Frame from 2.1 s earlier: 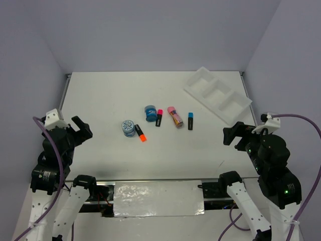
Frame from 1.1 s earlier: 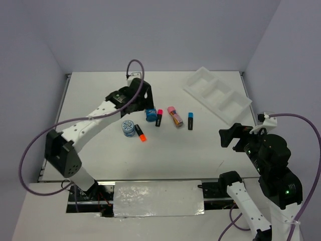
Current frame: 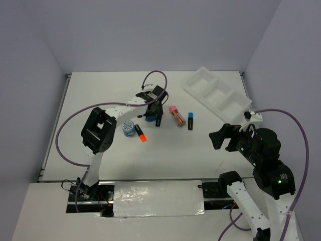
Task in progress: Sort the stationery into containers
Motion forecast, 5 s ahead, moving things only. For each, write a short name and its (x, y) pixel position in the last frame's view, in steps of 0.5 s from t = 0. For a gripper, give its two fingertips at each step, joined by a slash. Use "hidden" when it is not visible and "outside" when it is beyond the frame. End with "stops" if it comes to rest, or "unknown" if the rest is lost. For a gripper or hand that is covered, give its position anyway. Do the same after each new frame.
blue jar with patterned lid: (151, 113) (149, 112) (148, 111) (150, 102) (162, 115) (171, 128) (170, 128) (169, 126) (178, 113) (194, 88) (199, 73)
robot's left gripper: (142, 115)/(156, 113) (141, 115)/(154, 112) (141, 113)/(153, 111) (138, 105)/(152, 106) (158, 118)/(167, 128) (166, 124)/(173, 136) (165, 122)/(172, 135) (162, 122)/(170, 134) (156, 111)/(170, 123) (127, 112)/(147, 115) (104, 127)/(124, 131)
robot's right gripper: (210, 132)/(227, 131) (209, 132)/(226, 131) (208, 132)/(226, 131) (204, 125)/(221, 124) (181, 110)/(193, 112) (167, 115)/(179, 118) (168, 119)/(177, 121) (166, 119)/(174, 121) (176, 110)/(185, 112) (196, 76)/(208, 81) (196, 65)/(208, 68)

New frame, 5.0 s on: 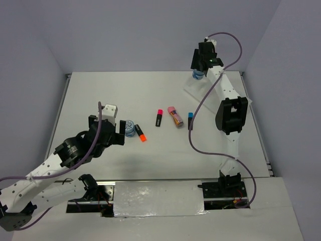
blue jar with patterned lid: (199, 73) (207, 76) (207, 74) (206, 76) (205, 80) hidden (205, 80) stops
blue jar with patterned lid: (128, 129) (128, 129) (128, 129) (128, 129) (128, 129) hidden hidden hidden hidden hidden (149, 134)
robot's left gripper: (104, 127)/(124, 131) (105, 127)/(124, 131) (106, 127)/(125, 131) (106, 127)/(126, 132) (107, 128)/(126, 132) (114, 130)/(133, 130) (121, 133)/(138, 130) (119, 132)/(136, 127) (120, 129)/(132, 125) (120, 129)/(133, 127) (148, 131)/(156, 141)
robot's right gripper: (196, 65)/(208, 68) (205, 69)/(216, 71) (204, 66)/(216, 69) (203, 70)/(214, 72) (201, 69)/(215, 71) (180, 69)/(198, 70) (179, 114)/(195, 111) (179, 120)/(194, 117) (178, 121)/(193, 118) (176, 122)/(190, 118) (161, 123)/(176, 118)

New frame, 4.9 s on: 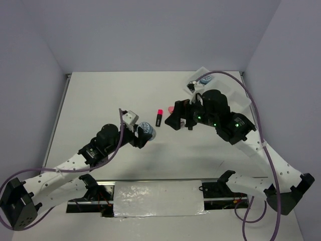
blue jar with patterned lid: (147, 131) (161, 148) (160, 148) (157, 148) (157, 146) (156, 139) (159, 136) (159, 134) (157, 132) (157, 135) (159, 138)
robot's left gripper: (142, 127)/(152, 135) (160, 140)/(163, 154) (160, 140)/(162, 155) (157, 140)/(159, 155) (157, 137)/(160, 153) (159, 129)/(162, 148) (157, 128)/(160, 146) (158, 129)/(160, 146) (158, 127)/(162, 143) (153, 128)/(159, 141) (155, 133)/(160, 147)
robot's right gripper: (165, 120)/(179, 115) (164, 135)/(178, 132) (162, 138)/(173, 136) (157, 147)/(164, 148) (157, 146)/(160, 150) (159, 142)/(156, 145) (164, 141)/(158, 143) (161, 140)/(156, 143) (156, 139)/(156, 140) (158, 144)/(165, 144) (169, 126)/(182, 125)

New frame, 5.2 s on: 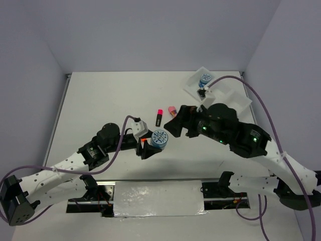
blue jar with patterned lid: (159, 140) (160, 140) (160, 141) (159, 140) (175, 114) (189, 79) (194, 80) (199, 83) (198, 85) stops
robot's left gripper: (157, 135)/(162, 149) (158, 136)/(163, 150) (159, 137)/(163, 151) (157, 133)/(163, 149) (139, 120)/(155, 128) (117, 129)/(135, 134) (109, 131)/(128, 135) (110, 131)/(128, 135) (109, 132)/(127, 135) (99, 133)/(119, 133) (100, 133)/(120, 133)
robot's right gripper: (163, 124)/(180, 123) (153, 138)/(171, 133) (151, 141)/(169, 135) (151, 139)/(165, 135) (177, 109)/(191, 109) (184, 73)/(196, 75) (189, 77)/(200, 78) (194, 77)/(206, 78) (192, 75)/(207, 77) (190, 109)/(201, 110) (189, 121)/(199, 122)

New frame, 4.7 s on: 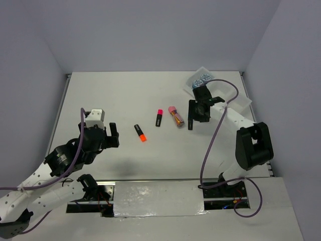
blue-capped black highlighter: (191, 121) (191, 121) (192, 118) (209, 95) (217, 96) (219, 98) stops
pink-capped black highlighter: (159, 118) (159, 118) (159, 118) (159, 118) (159, 118) (159, 118) (159, 118) (159, 118) (157, 118) (151, 101) (209, 89)
robot's right gripper: (190, 120)/(200, 121) (188, 123)/(196, 123) (190, 122)/(195, 122) (210, 88)/(215, 91) (215, 90)/(221, 94) (203, 81)/(215, 87) (155, 112)/(168, 112) (155, 117)/(165, 116) (157, 117)/(161, 117) (143, 107)/(147, 107) (215, 83)/(219, 86)

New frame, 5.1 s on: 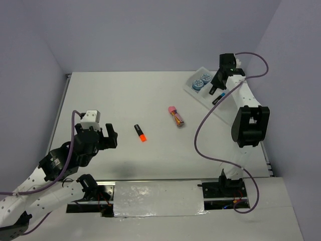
orange-capped black highlighter: (140, 133) (140, 133) (140, 133) (140, 133) (140, 132) (146, 123) (197, 86) (218, 88) (216, 97) stops
robot's left gripper: (98, 133)/(117, 133) (100, 132)/(120, 132) (100, 132)/(119, 132) (85, 134)/(104, 129) (90, 133)/(110, 130) (91, 132)/(111, 130) (92, 132)/(112, 130) stops
robot's right gripper: (215, 84)/(219, 86) (217, 87)/(224, 91) (207, 84)/(217, 88) (135, 125)/(144, 122) (137, 138)/(145, 134) (139, 133)/(144, 131) (191, 83)/(196, 84) (216, 89)/(221, 91) (212, 89)/(221, 94) (165, 96)/(179, 94) (172, 118)/(185, 115)

